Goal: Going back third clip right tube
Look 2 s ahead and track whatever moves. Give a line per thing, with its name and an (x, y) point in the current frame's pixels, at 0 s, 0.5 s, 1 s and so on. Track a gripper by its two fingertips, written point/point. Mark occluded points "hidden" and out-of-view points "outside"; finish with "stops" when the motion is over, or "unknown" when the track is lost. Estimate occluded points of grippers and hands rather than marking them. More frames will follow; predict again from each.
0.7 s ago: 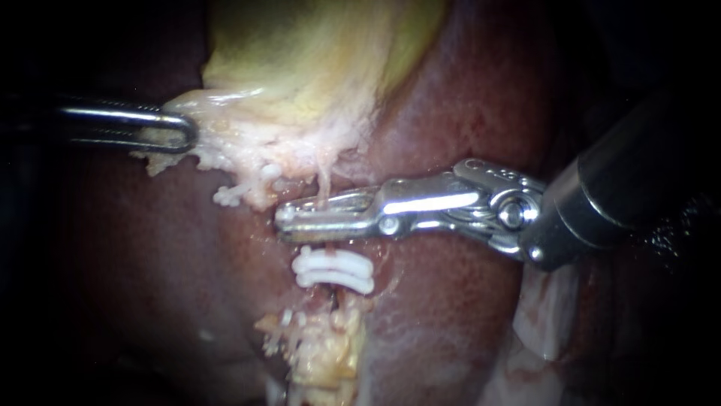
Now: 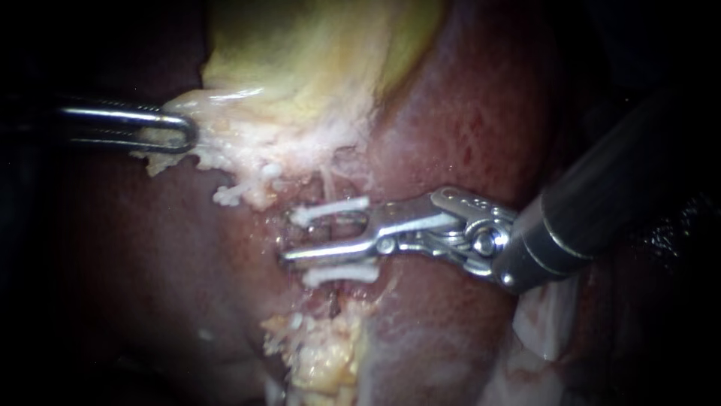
right gripper: (287, 214)/(282, 258) (338, 192)/(297, 239) (366, 180)/(360, 241) (407, 186)/(408, 258) (426, 192)/(430, 264)

